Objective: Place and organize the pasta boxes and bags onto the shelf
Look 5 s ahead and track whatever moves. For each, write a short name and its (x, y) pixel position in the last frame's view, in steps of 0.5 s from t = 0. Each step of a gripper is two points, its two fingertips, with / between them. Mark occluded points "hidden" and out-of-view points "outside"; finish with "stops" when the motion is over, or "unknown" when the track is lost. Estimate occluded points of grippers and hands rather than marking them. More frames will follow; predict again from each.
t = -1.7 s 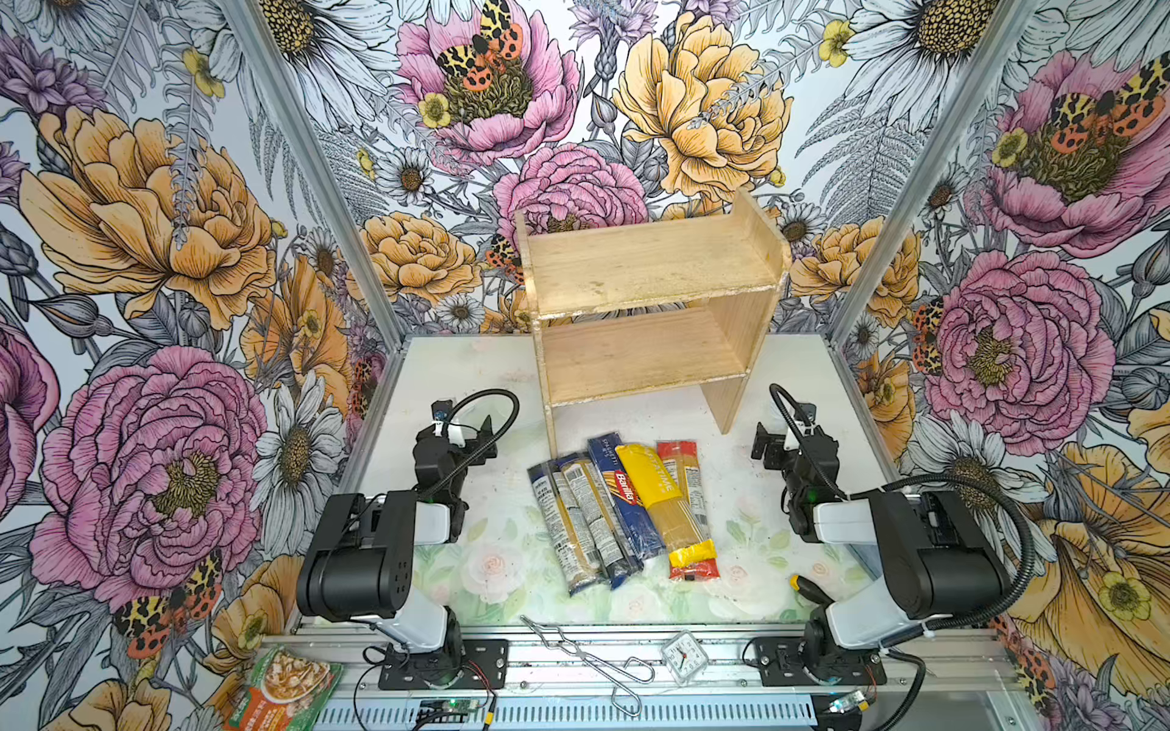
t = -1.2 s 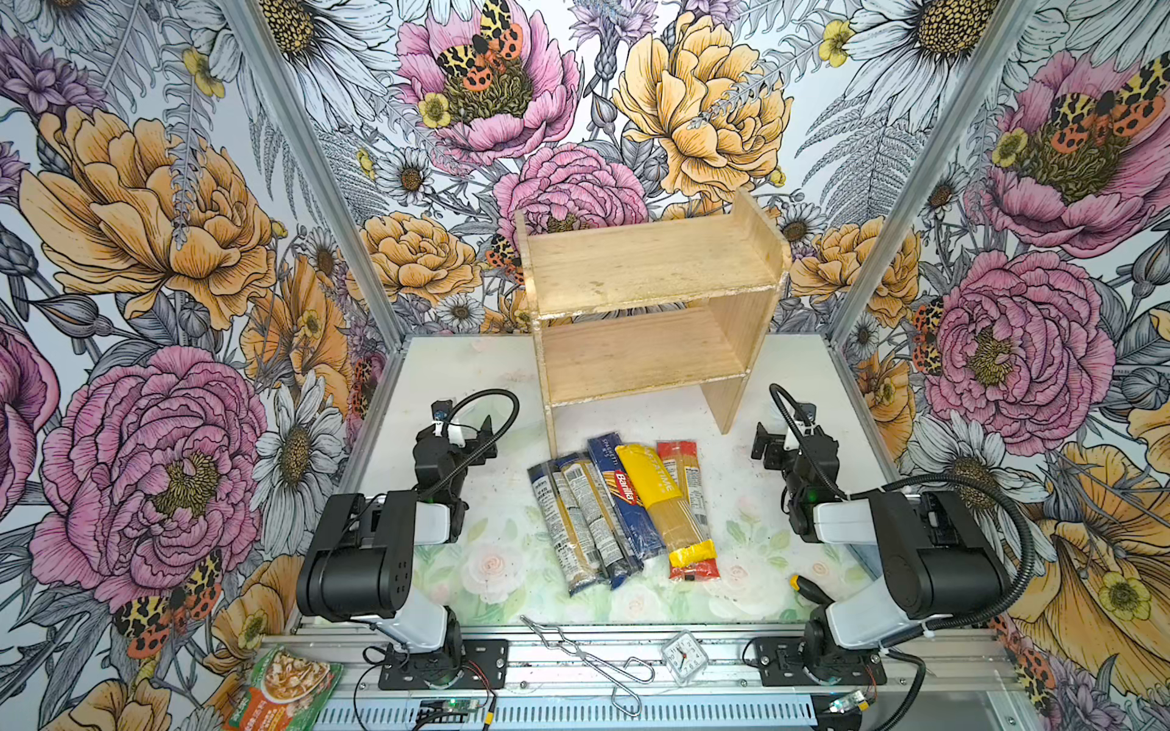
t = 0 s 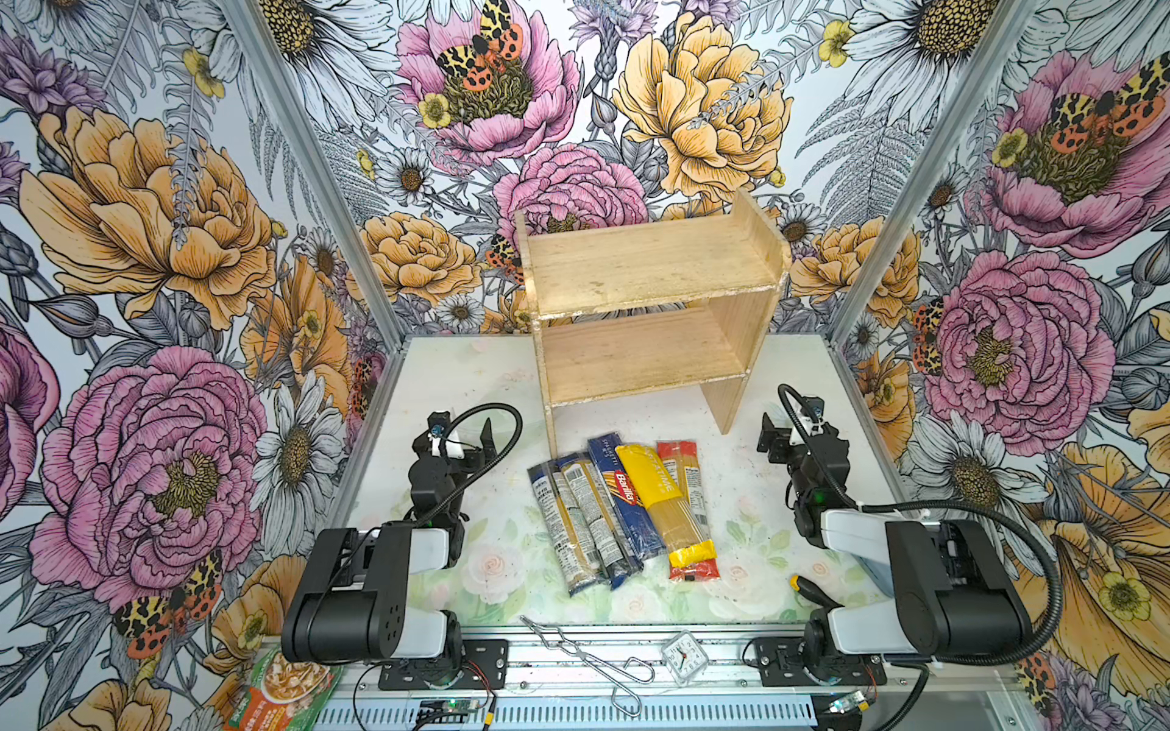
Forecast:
robot's left gripper: (442, 422)/(490, 421) (444, 415)/(494, 415) (474, 438)/(521, 439) (498, 465)/(542, 467) (502, 479)/(545, 479) stops
robot's right gripper: (766, 415)/(811, 418) (761, 395)/(804, 396) (693, 436)/(722, 429) (662, 492)/(691, 483) (661, 503)/(693, 496) (651, 514)/(685, 504) (647, 519)/(681, 507) (647, 520)/(679, 506) (654, 519)/(679, 508) stops

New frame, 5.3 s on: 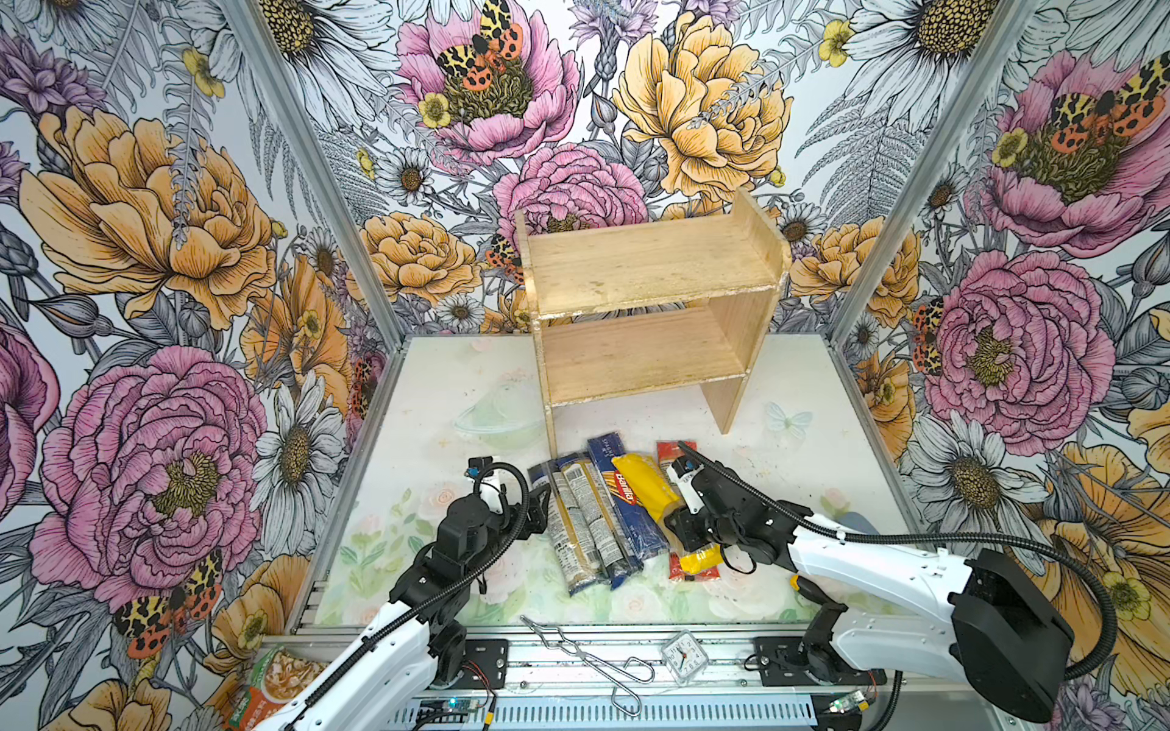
yellow spaghetti bag: (667, 512) (673, 486) (665, 413) (656, 340) (667, 269) (612, 239) (603, 238) (592, 239) (584, 242) stops
robot's right gripper: (665, 522)/(676, 517) (672, 498)/(682, 493) (683, 449)/(693, 443) (660, 360)/(672, 356) (664, 291)/(678, 289) (614, 260)/(629, 259) (601, 258)/(616, 257) (592, 259)/(607, 258) (578, 264)/(593, 262) (584, 260)/(600, 259) (583, 256)/(601, 254)

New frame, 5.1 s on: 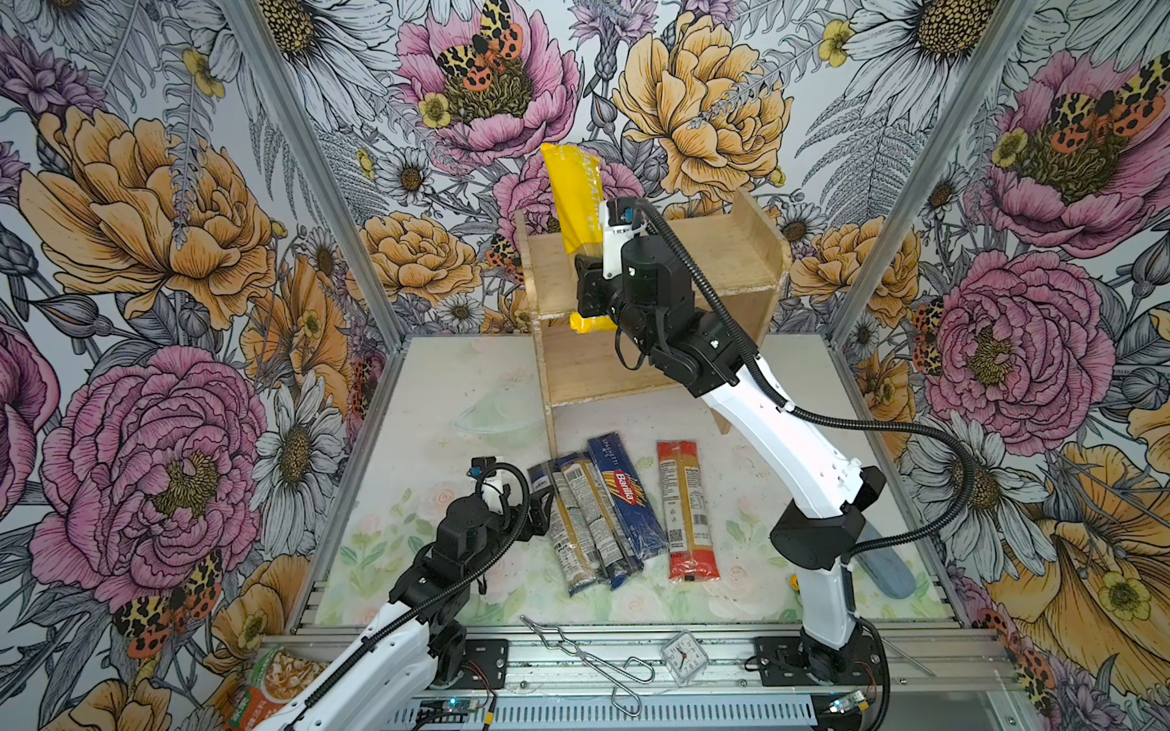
yellow spaghetti bag: (581, 238) (580, 239) (577, 249) (572, 272) stops
robot's left gripper: (511, 487)/(553, 489) (511, 487)/(553, 489) (511, 486)/(553, 488) (511, 486)/(553, 488) (511, 486)/(553, 488) (510, 485)/(552, 488) (510, 485)/(552, 488) (523, 485)/(564, 489) (537, 484)/(579, 491) stops
robot's right gripper: (582, 256)/(602, 254) (579, 256)/(603, 254) (576, 256)/(605, 253) (578, 249)/(608, 247) (575, 252)/(605, 249) (572, 257)/(604, 252) (642, 274)/(686, 259) (682, 416)/(718, 403) (668, 490)/(710, 482) (680, 526)/(728, 523) (674, 538)/(721, 534)

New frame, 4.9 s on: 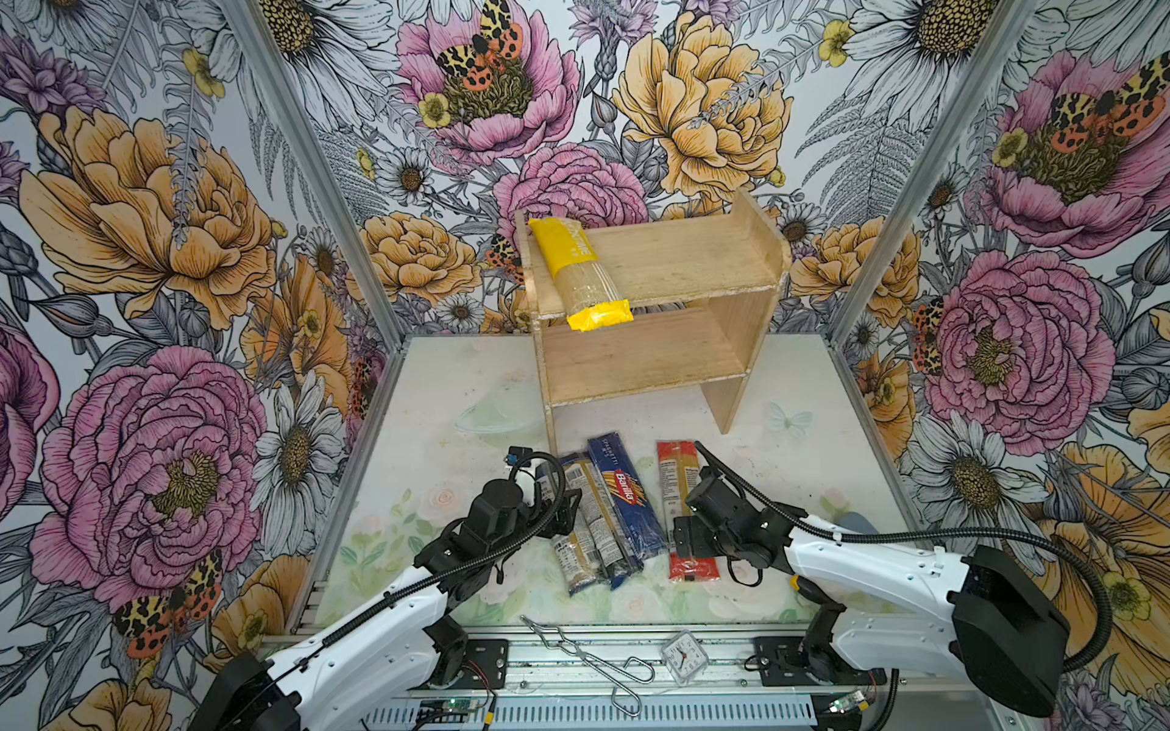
red spaghetti bag: (686, 510) (686, 510) (686, 509) (688, 503) (700, 486) (712, 469) (748, 398) (711, 260) (684, 230) (671, 221) (660, 221)
robot's right gripper: (675, 535)/(722, 532) (668, 541)/(714, 536) (672, 537)/(706, 534) (684, 531)/(693, 530) (689, 540)/(698, 538) (707, 514)/(716, 511) (757, 445)/(767, 441) (716, 310)/(729, 307) (686, 278)/(699, 275) (675, 268)/(687, 266) (666, 264)/(678, 262)

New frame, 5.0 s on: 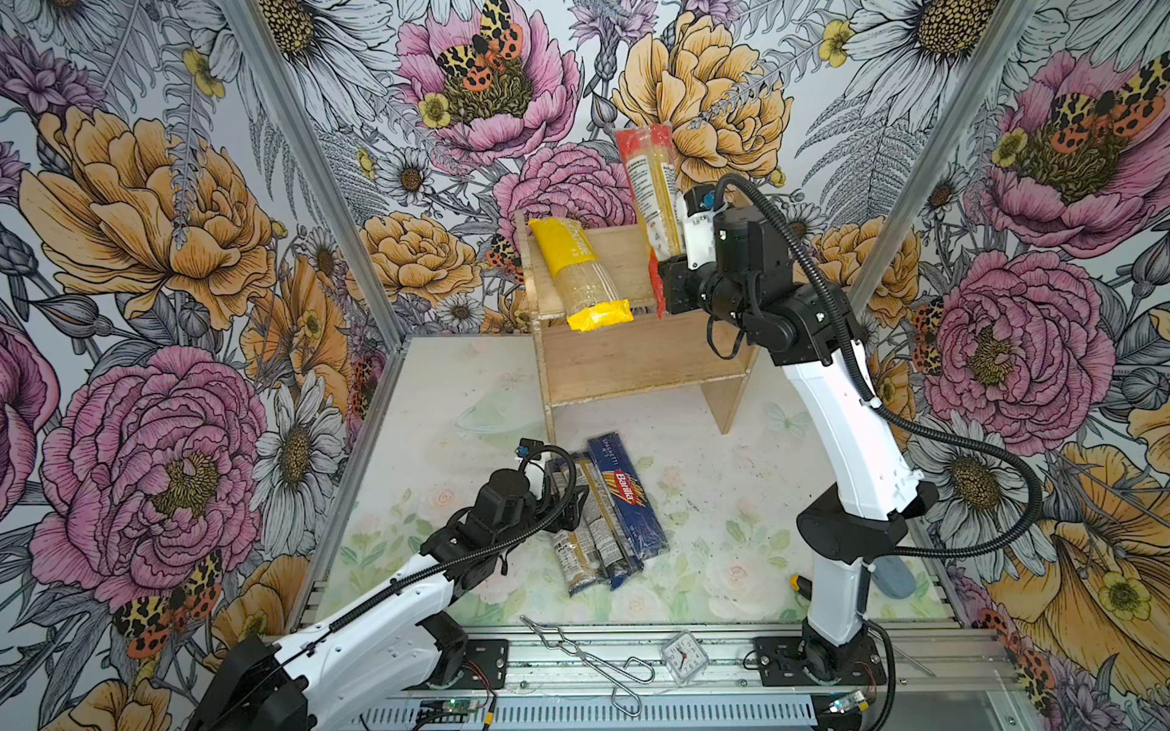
red spaghetti bag: (660, 221) (645, 260) stops
robot's right gripper: (666, 264)/(678, 262) (659, 260)/(677, 257) (648, 253)/(690, 245) (662, 244)/(708, 235) (697, 309)/(742, 293) (700, 463)/(738, 452) (676, 512)/(715, 504) (646, 531)/(685, 516) (630, 528)/(668, 511) (624, 530)/(661, 511) (623, 532)/(657, 513)

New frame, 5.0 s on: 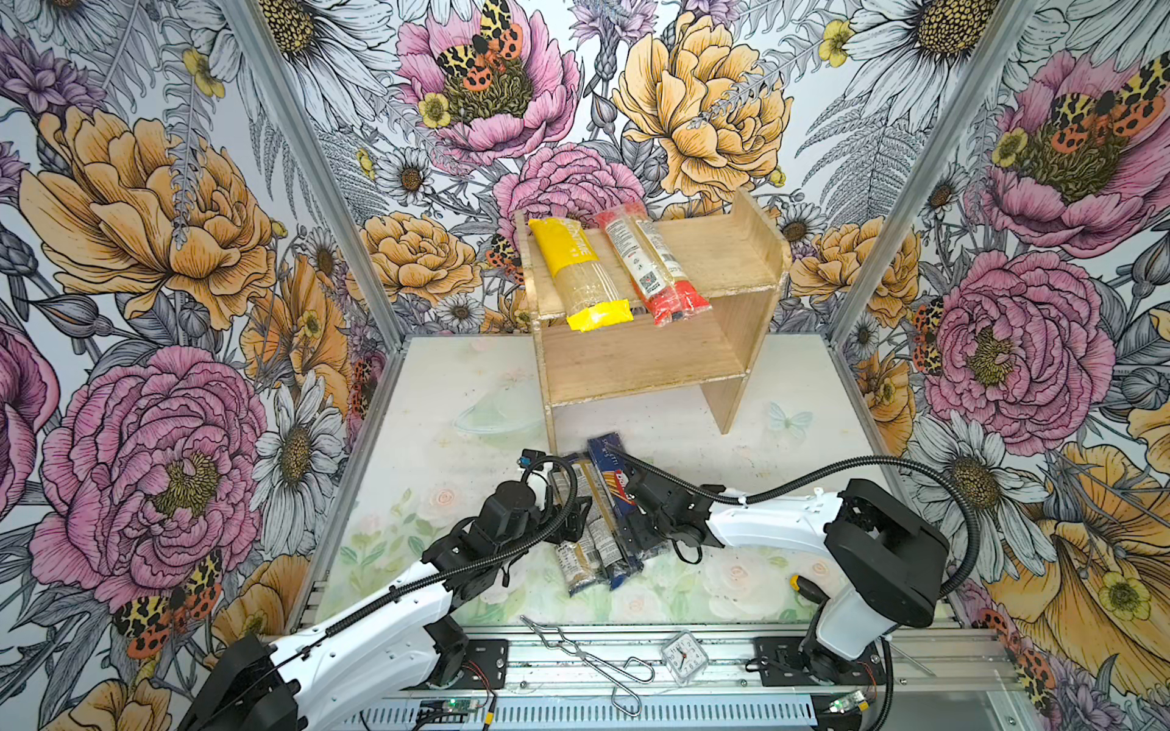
blue Barilla pasta box: (627, 495) (625, 493) (651, 496) (681, 484) (724, 449) (764, 393) (777, 317) (750, 254) (736, 244) (726, 235) (719, 251)
robot's right gripper: (623, 531)/(657, 512) (628, 527)/(650, 515) (653, 526)/(669, 519) (684, 520)/(700, 515) (730, 478)/(747, 475) (778, 435)/(799, 431) (787, 365)/(811, 360) (749, 297)/(771, 293) (738, 284)/(760, 280) (730, 273)/(751, 269) (722, 269)/(753, 262)

